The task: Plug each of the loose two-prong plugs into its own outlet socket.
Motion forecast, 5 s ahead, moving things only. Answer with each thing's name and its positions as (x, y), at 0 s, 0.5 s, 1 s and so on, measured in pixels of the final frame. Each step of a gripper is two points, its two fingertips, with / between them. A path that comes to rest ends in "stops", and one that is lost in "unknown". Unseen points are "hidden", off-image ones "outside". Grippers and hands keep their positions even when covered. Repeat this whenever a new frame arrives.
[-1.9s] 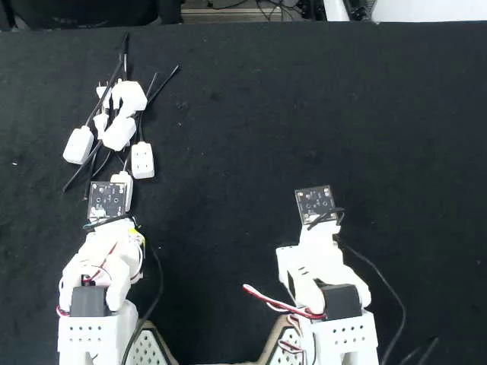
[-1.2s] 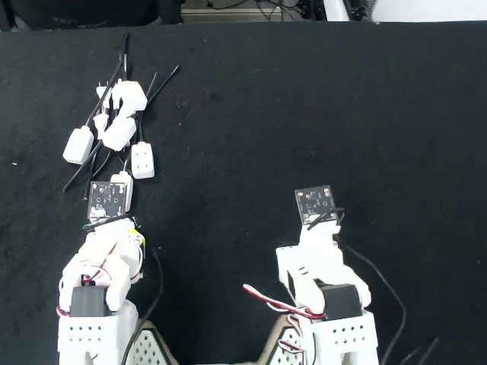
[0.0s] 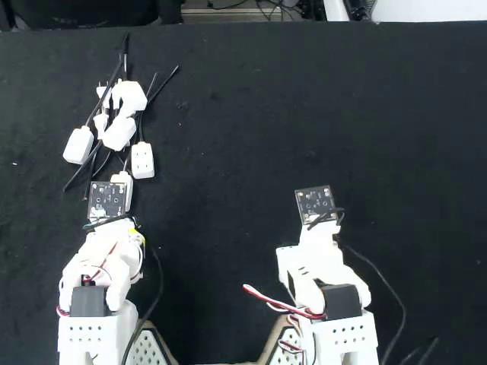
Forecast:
left gripper: (140, 227)/(113, 222) (140, 227)/(113, 222) (134, 225)/(107, 221) (103, 215)/(77, 216) (72, 206)/(47, 210) (95, 190)/(64, 197) (127, 184)/(90, 191) (143, 190)/(104, 195) (133, 189)/(100, 192) (138, 185)/(106, 186) (138, 186)/(107, 186)
right gripper: (287, 240)/(317, 234) (287, 240)/(317, 234) (292, 235)/(320, 229) (315, 208)/(336, 204) (338, 181)/(351, 178) (380, 183)/(415, 181) (351, 162)/(403, 158) (240, 142)/(278, 133) (231, 168)/(265, 157) stops

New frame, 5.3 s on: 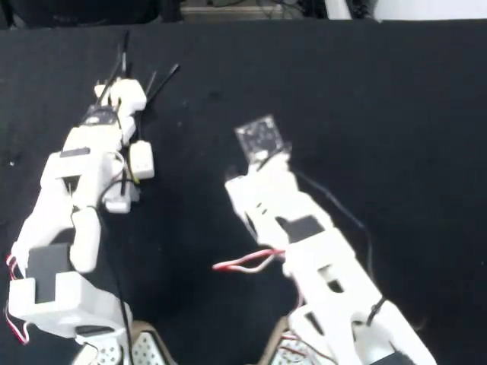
white outlet socket with black cord: (122, 185) (119, 188) (113, 187) hidden (181, 217) (179, 211) (188, 219) (208, 230) (220, 233) stops
left gripper: (138, 186)/(107, 186) (133, 189)/(108, 186) (130, 188)/(106, 185) (152, 202)/(129, 196) (196, 231)/(172, 215) (175, 214)/(157, 205) (164, 209)/(156, 207) (193, 237)/(187, 234) (211, 229)/(205, 225) (217, 200)/(210, 197) (229, 202)/(223, 198)
right gripper: (231, 168)/(265, 157) (231, 168)/(265, 157) (232, 167)/(265, 157) (240, 163)/(274, 154) (270, 152)/(306, 146) (270, 152)/(306, 146) (267, 152)/(303, 146) (272, 151)/(308, 146) (292, 145)/(327, 143) (300, 139)/(335, 139) (303, 138)/(339, 139)

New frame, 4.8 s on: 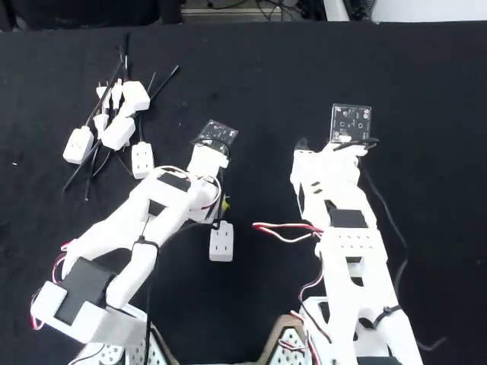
white outlet socket with black cord: (222, 230) (223, 232) (222, 233) (215, 236) (203, 240) (200, 241) (200, 241) (200, 241) (200, 238) (231, 202) (223, 238)
left gripper: (228, 205)/(221, 202) (232, 197)/(224, 194) (233, 195)/(218, 191) (212, 201)/(201, 195) (163, 209)/(186, 203) (124, 203)/(153, 196) (102, 174)/(116, 175) (97, 157)/(102, 165) stops
right gripper: (303, 138)/(339, 139) (303, 138)/(339, 139) (303, 138)/(339, 139) (303, 138)/(339, 139) (303, 138)/(339, 139) (257, 163)/(291, 156) (205, 210)/(234, 193) (190, 247)/(216, 228) (195, 254)/(216, 240) (229, 217)/(248, 200) (232, 253)/(235, 229)

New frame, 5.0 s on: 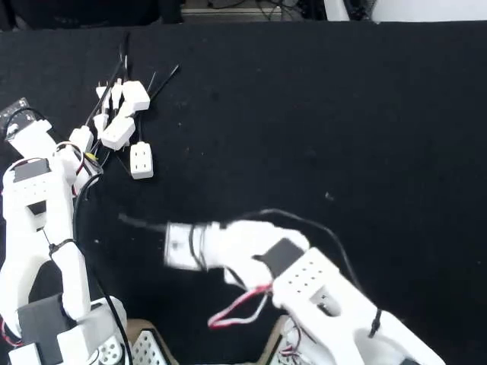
white outlet socket with black cord: (223, 238) (221, 249) (221, 249) (221, 249) (221, 249) (219, 247) (216, 243) (213, 236) (210, 230) (208, 226) (208, 226)
left gripper: (97, 157)/(102, 165) (97, 157)/(102, 165) (97, 157)/(102, 165) (97, 157)/(102, 165) (97, 157)/(102, 165) (97, 157)/(102, 165) (97, 157)/(102, 165) (97, 157)/(102, 165) (97, 157)/(102, 165) (99, 158)/(104, 165) (107, 159)/(111, 166)
right gripper: (232, 253)/(235, 229) (231, 262)/(234, 236) (231, 262)/(234, 236) (233, 261)/(236, 236) (234, 261)/(237, 236) (231, 260)/(234, 235) (226, 256)/(231, 230) (220, 249)/(228, 222) (214, 242)/(225, 215) (224, 226)/(242, 202) (259, 198)/(289, 183)

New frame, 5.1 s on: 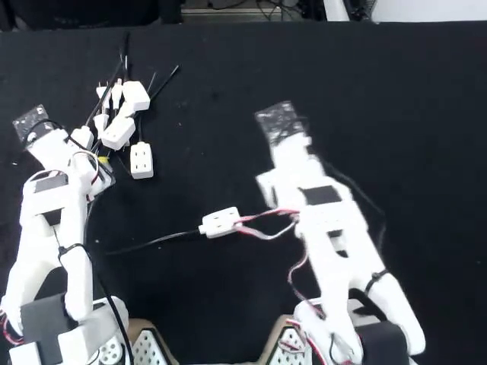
white two-prong plug with black cord: (107, 134) (107, 134) (107, 134) (107, 134) (107, 134) (107, 134) (107, 134) (107, 134) (107, 134) (106, 133) (94, 132)
left gripper: (108, 159)/(112, 166) (108, 159)/(112, 166) (103, 146)/(103, 151) (94, 123)/(88, 126) (99, 148)/(78, 151) (89, 182)/(68, 184) (54, 171)/(38, 175) (53, 169)/(36, 173) (81, 174)/(64, 175) (84, 171)/(69, 171) (66, 157)/(62, 159)
right gripper: (266, 192)/(298, 179) (267, 190)/(301, 179) (269, 187)/(303, 178) (274, 186)/(308, 180) stops

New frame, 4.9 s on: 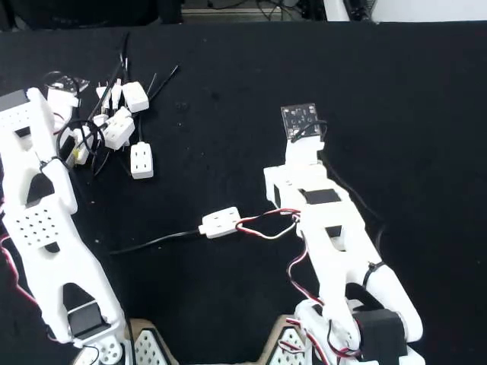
white two-prong plug with black cord: (100, 129) (72, 143) (65, 132) (122, 121) (201, 162) (207, 187) (206, 187) (206, 188) (212, 183) (223, 178) (238, 170)
white outlet socket with black cord: (124, 126) (118, 149) (116, 154) (116, 154) hidden (116, 154) stops
left gripper: (75, 157)/(70, 159) (33, 157)/(29, 161) (27, 144)/(23, 148) (95, 134)/(91, 135) (191, 170)/(187, 167) (204, 195)/(199, 191) (176, 204)/(172, 201) (177, 205)/(172, 202) (191, 214)/(183, 204) (195, 215)/(183, 204) (198, 216)/(183, 204)
right gripper: (274, 186)/(308, 180) (274, 186)/(308, 180) (274, 186)/(308, 180) (288, 182)/(322, 180) (307, 175)/(341, 179) (290, 178)/(325, 178) (258, 185)/(293, 178) (224, 176)/(255, 176) (217, 166)/(244, 172) (232, 157)/(246, 168) (247, 148)/(261, 160)

